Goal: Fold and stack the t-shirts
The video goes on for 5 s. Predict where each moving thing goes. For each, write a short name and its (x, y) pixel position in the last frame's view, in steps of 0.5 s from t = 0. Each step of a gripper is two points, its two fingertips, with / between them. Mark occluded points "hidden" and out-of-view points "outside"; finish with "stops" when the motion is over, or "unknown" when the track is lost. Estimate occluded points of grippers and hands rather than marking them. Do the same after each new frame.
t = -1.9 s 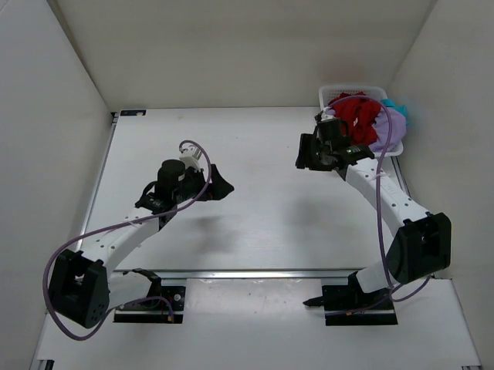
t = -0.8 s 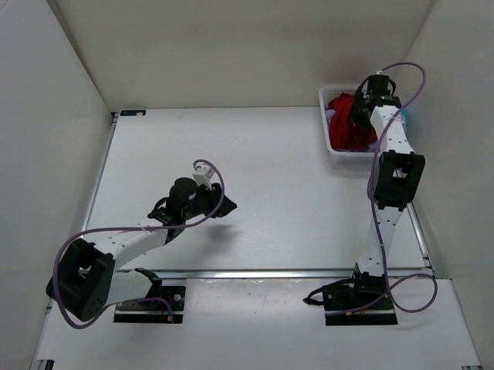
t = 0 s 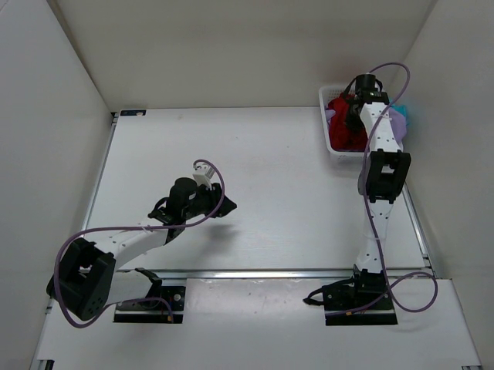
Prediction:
red t-shirt: (350, 123) (333, 114) (257, 140) (237, 186) (235, 189) (235, 189) (231, 183) (231, 179) (232, 180) (241, 186) (242, 187)
robot's left gripper: (230, 204)/(237, 205) (228, 193)/(234, 194) (195, 174)/(201, 172) (186, 200)/(198, 195) (195, 212)/(200, 209) (202, 202)/(203, 202) (195, 182)/(196, 181) (193, 180)/(194, 180) (194, 186)/(194, 186) (188, 180)/(189, 179) (181, 186)/(184, 183)
robot's right gripper: (350, 127)/(350, 127) (337, 68)/(338, 68) (294, 85)/(295, 85) (298, 158)/(303, 159) (266, 198)/(274, 196) (262, 184)/(267, 183) (284, 197)/(284, 197) (264, 193)/(270, 192) (259, 192)/(259, 192) (297, 230)/(299, 230) (294, 227)/(303, 227)

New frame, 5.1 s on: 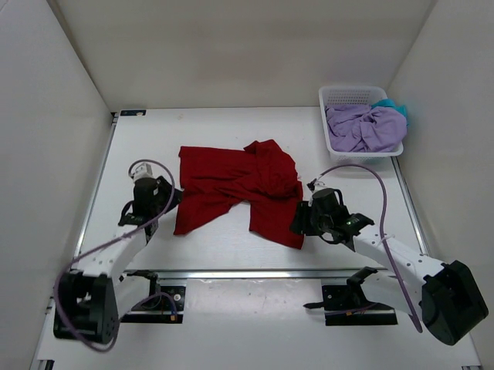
red t-shirt: (242, 187) (242, 187) (242, 187) (242, 187) (242, 187) (242, 187) (242, 187) (242, 187) (244, 186) (245, 150) (246, 142)
robot's left gripper: (172, 198)/(182, 191) (173, 226)/(176, 223) (176, 239)/(182, 229) (178, 233)/(180, 227) (176, 227)/(176, 227) (180, 212)/(180, 212) (184, 211)/(184, 211) (184, 209)/(184, 209) (182, 207)/(183, 207) (157, 110)/(157, 110) (109, 75)/(110, 74)
robot's right gripper: (290, 228)/(299, 227) (286, 227)/(294, 226) (286, 227)/(294, 226) (284, 227)/(291, 226) (291, 231)/(299, 230) (297, 240)/(306, 241) (295, 241)/(302, 242) (298, 244)/(303, 244) (298, 239)/(298, 239) (331, 119)/(331, 119) (357, 46)/(357, 46)

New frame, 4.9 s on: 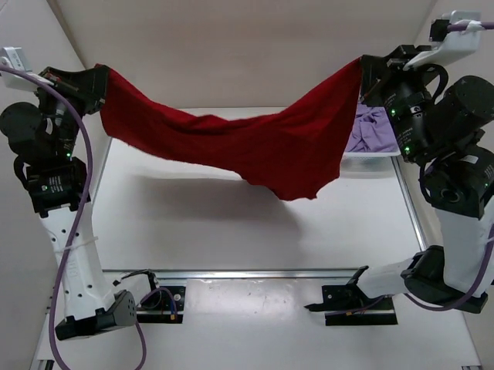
red t-shirt: (245, 139) (243, 116) (238, 74) (246, 128) (243, 124) (240, 142) (238, 167) (235, 160) (232, 154) (236, 165) (237, 167)
robot's left gripper: (102, 67)/(102, 66) (152, 111)/(152, 110) (110, 39)/(110, 39) (139, 119)/(140, 119) (113, 60)/(113, 60) (111, 51)/(112, 51) (149, 86)/(149, 86) (105, 51)/(105, 50) (140, 159)/(141, 159) (157, 212)/(158, 211) (157, 199)/(157, 198)
robot's right gripper: (357, 56)/(357, 56) (322, 57)/(322, 57) outside (341, 119)/(341, 119) (356, 29)/(356, 29) outside (317, 52)/(317, 52) outside (323, 161)/(323, 161) (319, 226)/(319, 226) (319, 195)/(319, 195)

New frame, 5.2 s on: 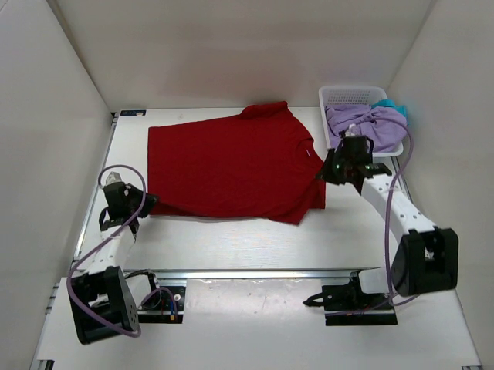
red t-shirt: (237, 166) (235, 159) (234, 156) (233, 154) (233, 154) (233, 154) (233, 154) (235, 159) (239, 170) (238, 180) (238, 180)
robot's left gripper: (156, 197)/(157, 196) (152, 188)/(152, 188) (146, 184)/(147, 184) (141, 185)/(145, 177) (145, 209)/(150, 200) (151, 207)/(152, 203) (153, 201)/(153, 201) (150, 199)/(150, 198) (142, 202)/(142, 202) (135, 229)/(142, 218) (185, 201)/(193, 197)
robot's right gripper: (316, 176)/(316, 176) (310, 144)/(310, 144) (304, 134)/(304, 134) (302, 131)/(302, 132) (307, 137)/(307, 137) (319, 186)/(324, 188) (314, 180)/(319, 183) (318, 190)/(318, 190) (323, 218)/(323, 218) (323, 228)/(326, 230) (296, 212)/(297, 212)

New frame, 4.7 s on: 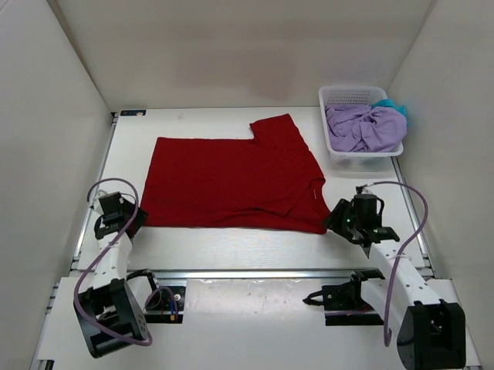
red t-shirt: (238, 180) (238, 180) (238, 180) (238, 180) (238, 180) (238, 180) (237, 182) (236, 191) stops
robot's left gripper: (136, 226)/(144, 213) (198, 205)/(205, 203) (195, 213)/(201, 211) (197, 212)/(203, 210) (197, 211)/(203, 209) (210, 207)/(216, 205) (206, 218)/(211, 216) (197, 227)/(204, 224) (183, 164)/(190, 159) (151, 151)/(161, 145) (148, 152)/(160, 147)
robot's right gripper: (322, 222)/(328, 225) (287, 212)/(291, 212) (280, 213)/(284, 213) (270, 188)/(270, 188) (262, 176)/(266, 176) (265, 198)/(265, 198) (262, 222)/(262, 222) (263, 230)/(265, 230) (260, 204)/(260, 204) (261, 213)/(261, 213) (259, 213)/(259, 213)

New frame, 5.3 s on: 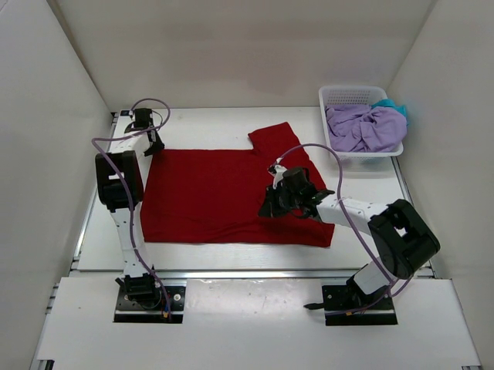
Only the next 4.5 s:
red t-shirt: (237, 193) (237, 193) (237, 193) (237, 193) (237, 193) (237, 193) (235, 193) (233, 197) (233, 204) (233, 209)
robot's left gripper: (152, 153)/(159, 149) (156, 150)/(157, 150) (157, 152)/(158, 151) (161, 151)/(161, 151) (161, 151)/(162, 151) (162, 151)/(163, 151) (152, 147)/(153, 146) (153, 152)/(153, 152) (148, 156)/(149, 155) (145, 175)/(146, 174)
robot's right gripper: (258, 214)/(258, 214) (257, 168)/(262, 168) (279, 124)/(286, 125) (292, 123)/(301, 125) (286, 125)/(295, 127) (288, 123)/(288, 123) (284, 134)/(284, 134) (291, 155)/(291, 155) (309, 177)/(309, 177) (314, 212)/(314, 212)

